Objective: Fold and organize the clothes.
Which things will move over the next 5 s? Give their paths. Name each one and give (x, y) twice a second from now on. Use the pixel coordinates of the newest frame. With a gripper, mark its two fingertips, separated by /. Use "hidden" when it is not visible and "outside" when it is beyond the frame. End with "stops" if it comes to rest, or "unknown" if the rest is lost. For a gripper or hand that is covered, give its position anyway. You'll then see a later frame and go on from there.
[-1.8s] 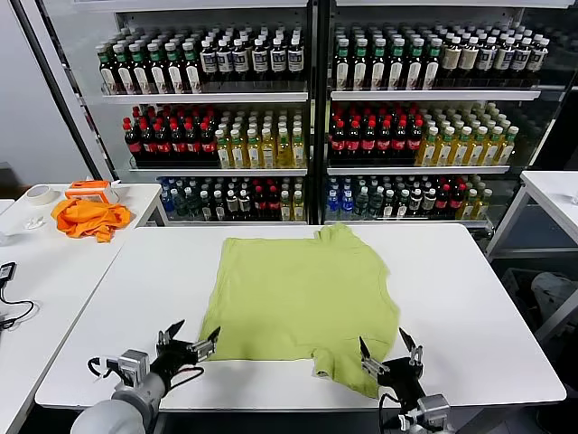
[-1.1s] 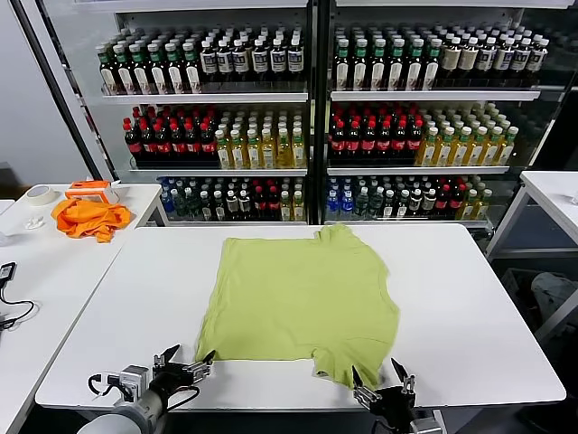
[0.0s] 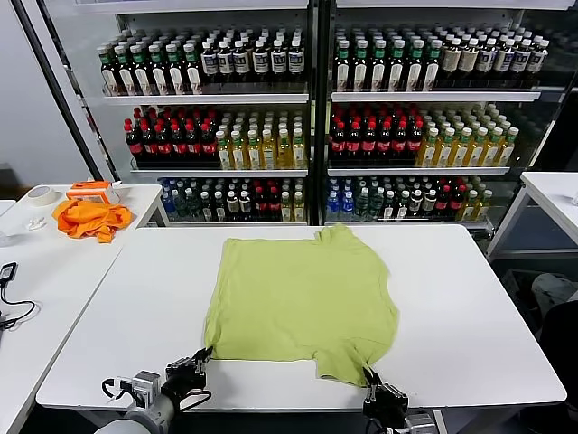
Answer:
light green T-shirt: (303, 301) (305, 308) (304, 316) (304, 312) (305, 305) (307, 302) (307, 301) (307, 301) (307, 301) (306, 302) (302, 312)
robot's left gripper: (211, 353)/(213, 353) (196, 353)/(198, 353) (190, 352)/(192, 353) (201, 322)/(203, 323) (215, 301)/(217, 301) (221, 296)/(223, 296) (213, 292)/(223, 294) (199, 301)/(227, 308) (199, 321)/(219, 326) (211, 329)/(214, 330) (202, 346)/(204, 346)
robot's right gripper: (371, 369)/(369, 369) (384, 374)/(381, 374) (381, 375)/(378, 375) (382, 349)/(379, 350) (379, 335)/(377, 335) (378, 331)/(375, 331) (385, 329)/(372, 331) (412, 342)/(378, 344) (404, 348)/(379, 349) (390, 349)/(387, 349) (390, 360)/(388, 360)

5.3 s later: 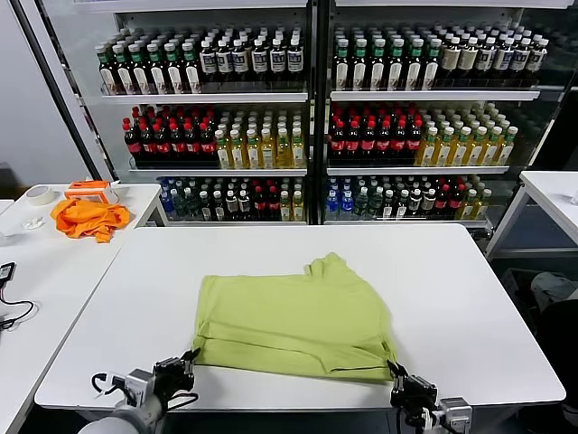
light green T-shirt: (299, 322) (298, 328) (298, 334) (298, 334) (298, 334) (297, 333) (295, 332) (292, 330) (291, 331) (289, 341) (287, 348)
robot's left gripper: (196, 357)/(198, 357) (182, 339)/(200, 344) (175, 296)/(210, 304) (186, 279)/(217, 286) (186, 280)/(215, 286) (186, 282)/(215, 288) (198, 286)/(211, 288) (207, 284)/(208, 285) (206, 283)/(207, 284) (205, 301)/(206, 302) (204, 311)/(205, 312)
robot's right gripper: (391, 373)/(389, 373) (407, 366)/(390, 368) (413, 307)/(375, 311) (375, 267)/(344, 268) (353, 259)/(324, 260) (348, 260)/(320, 261) (337, 264)/(325, 265) (334, 263)/(333, 263) (347, 268)/(345, 268) (354, 296)/(352, 296) (356, 307)/(354, 307)

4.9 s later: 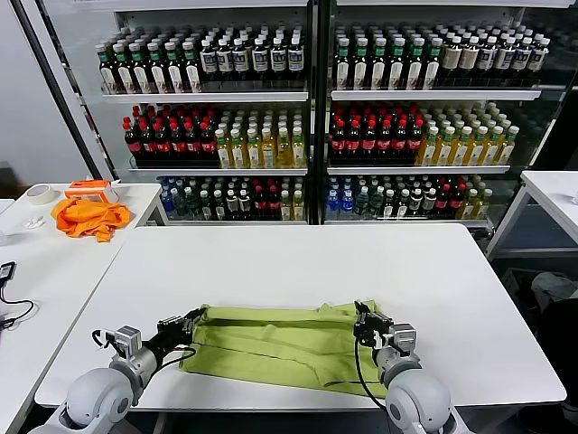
light green T-shirt: (287, 347) (287, 349) (287, 349) (288, 349) (289, 349) (286, 348) (253, 344) (192, 335) (219, 335) (219, 335) (225, 335)
robot's left gripper: (204, 310)/(206, 310) (203, 315)/(204, 315) (195, 305)/(210, 309) (187, 321)/(220, 324) (198, 330)/(217, 330) (208, 333)/(210, 333) (132, 312)/(135, 313) (132, 295)/(135, 295) (215, 304)/(217, 304) (247, 304)/(249, 304) (256, 306)/(266, 306)
robot's right gripper: (357, 306)/(354, 306) (355, 316)/(352, 316) (369, 320)/(351, 323) (390, 325)/(354, 331) (392, 329)/(355, 335) (392, 330)/(355, 336) (396, 319)/(358, 325) (398, 318)/(361, 324) (408, 319)/(370, 324) stops

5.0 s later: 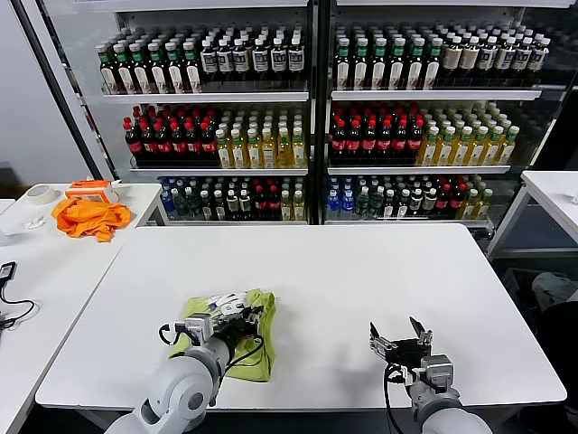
light green T-shirt: (225, 335) (225, 336) (226, 336) (225, 336) (204, 331) (153, 319) (148, 318) (179, 325) (213, 331) (236, 335) (235, 335)
robot's left gripper: (256, 306)/(266, 306) (199, 294)/(229, 294) (170, 314)/(204, 314) (176, 325)/(203, 327) (190, 326)/(197, 326) (137, 297)/(140, 297) (144, 281)/(147, 282) (243, 303)/(246, 304) (250, 285)/(270, 292) (190, 270)/(228, 279) (174, 268)/(213, 276)
robot's right gripper: (408, 320)/(370, 325) (405, 317)/(367, 322) (403, 317)/(365, 322) (404, 317)/(367, 323) (402, 318)/(365, 323) (402, 314)/(365, 320) (410, 315)/(372, 320) (414, 316)/(376, 320) (400, 310)/(362, 316) (328, 311)/(294, 318) (290, 324)/(259, 332)

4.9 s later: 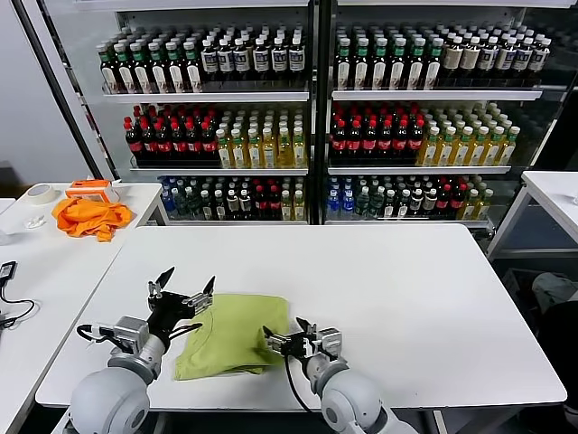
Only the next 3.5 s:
light green T-shirt: (236, 335) (233, 335) (254, 327) (309, 312) (322, 312) stops
robot's left gripper: (176, 268)/(215, 276) (174, 270)/(212, 278) (174, 271)/(213, 279) (177, 274)/(215, 281) (177, 276)/(215, 284) (186, 269)/(222, 277) (199, 254)/(233, 263) (206, 250)/(240, 261)
robot's right gripper: (295, 322)/(262, 330) (275, 330)/(259, 334) (289, 311)/(286, 311) (343, 299)/(340, 299) (382, 279)/(366, 281) (428, 260)/(392, 264) (447, 255)/(410, 260) (452, 255)/(415, 259)

